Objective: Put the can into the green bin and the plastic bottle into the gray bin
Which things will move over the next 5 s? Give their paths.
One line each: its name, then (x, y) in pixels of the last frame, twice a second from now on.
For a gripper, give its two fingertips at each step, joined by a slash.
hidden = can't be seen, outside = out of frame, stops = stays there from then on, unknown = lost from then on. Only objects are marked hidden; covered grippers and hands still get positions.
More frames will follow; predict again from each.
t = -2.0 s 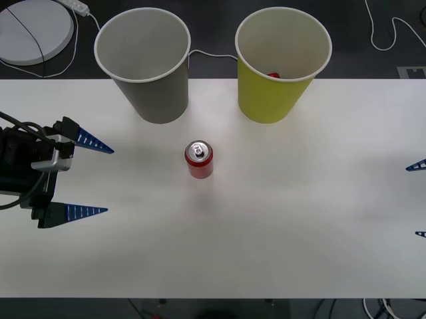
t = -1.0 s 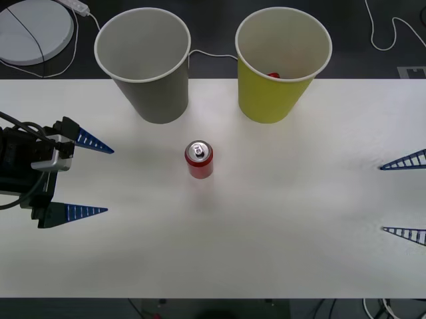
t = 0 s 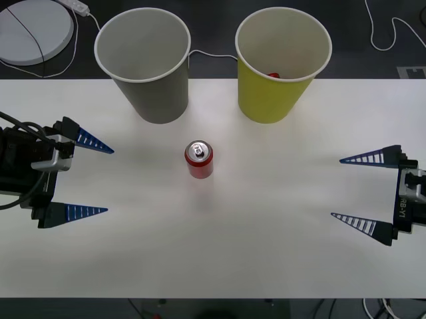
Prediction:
robot's right gripper: (334, 214)/(341, 164) (317, 206)/(323, 159) (281, 192)/(291, 151) (253, 187)/(265, 148) (228, 180)/(243, 143) (208, 175)/(223, 140) (190, 173)/(206, 139) (184, 177)/(200, 143) (182, 175)/(196, 146) (187, 163)/(191, 155) (191, 158)/(195, 150)

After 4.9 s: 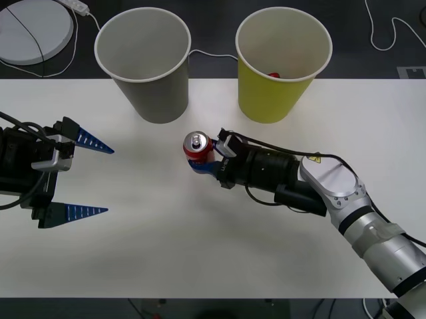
red soda can: (199, 152) (221, 157) (252, 162) (303, 163) (362, 148) (399, 107) (386, 55) (348, 30) (309, 24) (296, 24) (282, 52)
robot's right gripper: (190, 159)/(194, 151) (205, 159)/(208, 151) (239, 169)/(243, 162) (285, 170)/(290, 163) (341, 158)/(346, 154) (391, 126)/(396, 121) (382, 67)/(388, 62) (335, 36)/(342, 31) (296, 32)/(302, 27) (286, 32)/(296, 22) (287, 32)/(314, 3)

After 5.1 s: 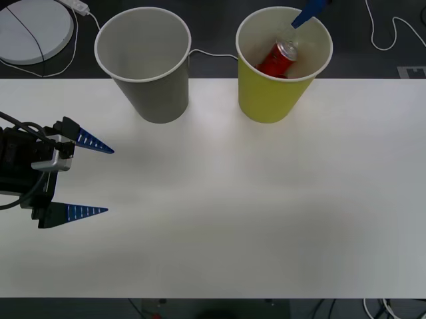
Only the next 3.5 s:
robot's right gripper: (293, 25)/outside (327, 46)/(347, 6) (357, 85)/(361, 35) (376, 124)/(373, 72) (389, 171)/(382, 117) (399, 201)/(391, 146) (397, 217)/(390, 160) (381, 224)/(377, 166)

